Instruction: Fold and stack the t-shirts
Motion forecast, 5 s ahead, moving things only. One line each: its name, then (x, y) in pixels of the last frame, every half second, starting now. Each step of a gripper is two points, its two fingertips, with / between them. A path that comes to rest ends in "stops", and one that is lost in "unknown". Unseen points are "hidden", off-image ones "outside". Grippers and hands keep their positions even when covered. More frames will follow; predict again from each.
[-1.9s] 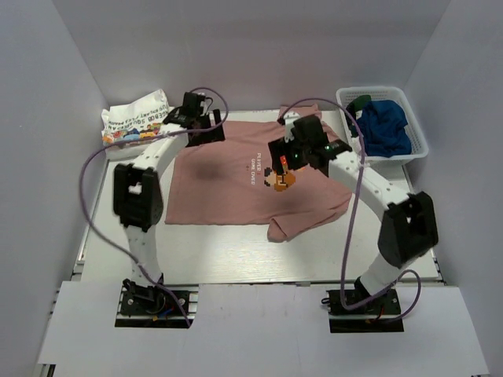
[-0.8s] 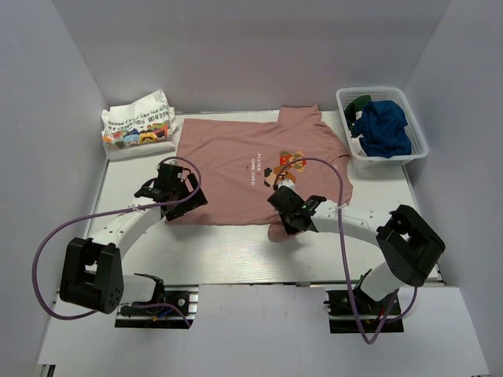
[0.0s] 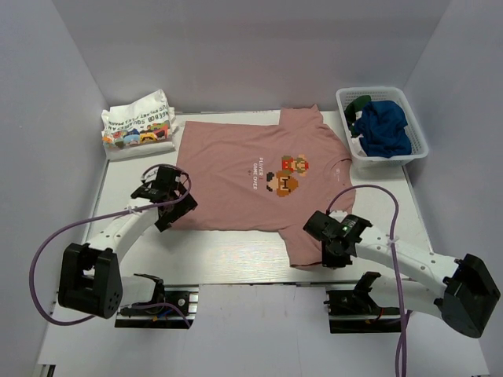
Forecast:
pink t-shirt with pixel print: (267, 181) (267, 181) (267, 181) (267, 178) (264, 170) (262, 162) (261, 156) (261, 156) (259, 177) (257, 201) (256, 210)
robot's left gripper: (171, 224)/(192, 209) (161, 235)/(178, 219) (169, 225)/(171, 223) (171, 219)/(171, 219) (171, 194)/(171, 194) (174, 169)/(174, 169) (166, 162)/(183, 148) (177, 160)/(196, 147) (181, 181)/(200, 169) (165, 245)/(184, 228) (152, 194)/(171, 175)
robot's right gripper: (332, 266)/(332, 266) (329, 265)/(329, 265) (323, 261)/(323, 261) (314, 234)/(314, 234) (315, 192)/(315, 192) (322, 156)/(322, 156) (313, 134)/(333, 133) (302, 168)/(325, 168) (300, 189)/(321, 193) (306, 233)/(328, 237) (304, 182)/(327, 186)

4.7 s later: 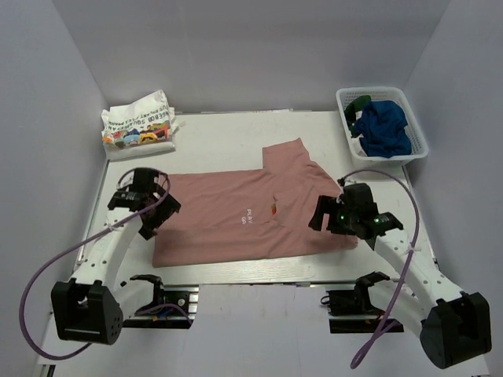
pink t-shirt with pixel print: (256, 210) (256, 210) (256, 210) (256, 210) (256, 210) (256, 212) (255, 215) (255, 223) (255, 227) stops
robot's left gripper: (156, 232)/(176, 212) (148, 181)/(166, 165) (155, 183)/(169, 171) (164, 179)/(164, 179) (164, 179)/(164, 179) (164, 185)/(164, 185) (158, 183)/(158, 183) (159, 196)/(159, 196) (151, 236)/(164, 224) (145, 232)/(164, 212) (159, 255)/(173, 241)
robot's right gripper: (310, 224)/(332, 227) (301, 149)/(324, 153) (298, 134)/(320, 135) (299, 134)/(321, 135) (294, 141)/(300, 141) (295, 147)/(295, 147) (307, 158)/(307, 158) (323, 175)/(323, 175) (312, 224)/(318, 222) (303, 229)/(326, 226) (298, 222)/(321, 220)

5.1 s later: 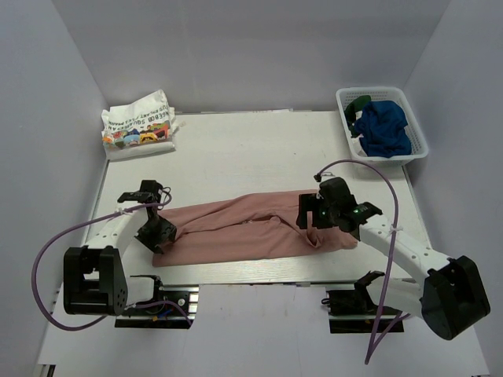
robot's left gripper: (162, 253)/(172, 241) (162, 247)/(168, 239) (158, 219)/(158, 219) (156, 173)/(156, 173) (151, 218)/(153, 216) (146, 219)/(163, 199) (173, 232)/(195, 218) stops
robot's right gripper: (297, 222)/(320, 220) (297, 225)/(320, 222) (296, 225)/(318, 222) (293, 233)/(314, 231) (291, 231)/(312, 229) (294, 227)/(316, 225) (300, 225)/(323, 227) (285, 216)/(306, 212) (291, 216)/(291, 216) (281, 233)/(281, 233) (259, 250)/(274, 240)

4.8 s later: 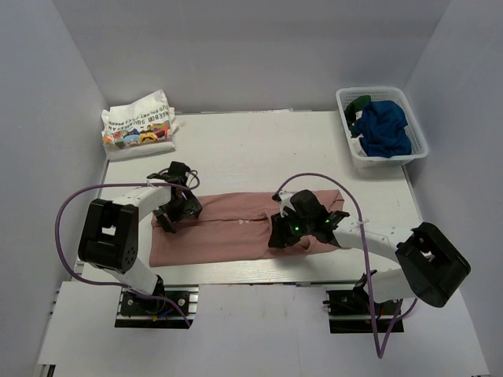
pink t-shirt with pixel print: (251, 226) (251, 226) (251, 226) (251, 226) (251, 226) (251, 226) (251, 226) (251, 221) (247, 208) (241, 198) (245, 195)
robot's left gripper: (174, 231)/(196, 217) (174, 231)/(196, 217) (174, 231)/(196, 217) (174, 231)/(196, 217) (174, 231)/(196, 217) (174, 231)/(196, 217) (174, 230)/(196, 217) (174, 229)/(196, 216) (182, 219)/(204, 208) (191, 228)/(215, 219) (206, 231)/(231, 228)
robot's right gripper: (268, 244)/(273, 241) (265, 240)/(284, 231) (277, 237)/(293, 232) (280, 238)/(281, 238) (270, 238)/(270, 238) (249, 246)/(264, 237) (261, 230)/(280, 222) (291, 233)/(314, 232) (287, 175)/(309, 174) (270, 153)/(288, 149) (268, 151)/(286, 147)

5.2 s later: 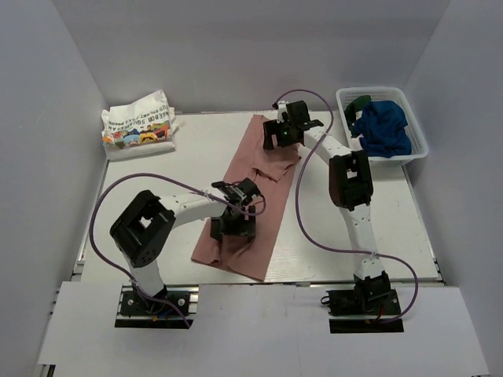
pink t-shirt with pixel print: (250, 197) (253, 198) (253, 198) (259, 194) (266, 193) (266, 193) (266, 193) (266, 193) (266, 192) (264, 175) (264, 168)
robot's left gripper: (224, 241)/(249, 241) (252, 234)/(279, 238) (222, 238)/(248, 243) (242, 238)/(264, 242) (253, 233)/(279, 238) (214, 259)/(242, 259) (222, 268)/(246, 268) (246, 267)/(246, 267) (247, 262)/(247, 262) (245, 218)/(245, 218) (239, 184)/(239, 184)
robot's right gripper: (264, 148)/(281, 143) (263, 144)/(281, 138) (260, 163)/(279, 157) (255, 157)/(274, 153) (256, 155)/(275, 151) (293, 173)/(316, 172) (304, 249)/(325, 252) (308, 261)/(314, 262) (308, 248)/(308, 248) (304, 211)/(304, 211) (294, 180)/(294, 180)

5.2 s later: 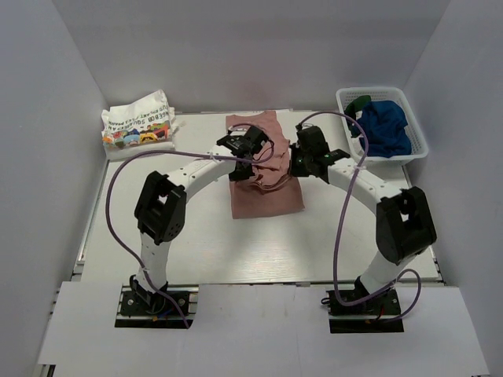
pink t-shirt with pixel print: (263, 166) (263, 165) (263, 165) (263, 165) (263, 165) (263, 165) (263, 165) (264, 168) (268, 179) (274, 189) (275, 190)
robot's left gripper: (239, 179)/(239, 179) (225, 166)/(243, 163) (204, 174)/(228, 169) (178, 212)/(203, 201) (182, 215)/(207, 206) (216, 213)/(237, 208) (228, 213)/(236, 212) (236, 215)/(236, 215) (237, 217)/(237, 217) (235, 247)/(247, 245) (235, 243)/(250, 241)
robot's right gripper: (290, 171)/(290, 171) (277, 156)/(294, 158) (274, 172)/(294, 172) (235, 190)/(250, 186) (228, 145)/(244, 143) (292, 178)/(313, 180) (291, 201)/(311, 203) (297, 206)/(297, 206) (301, 213)/(301, 213) (304, 233)/(304, 233) (304, 233)/(304, 233)

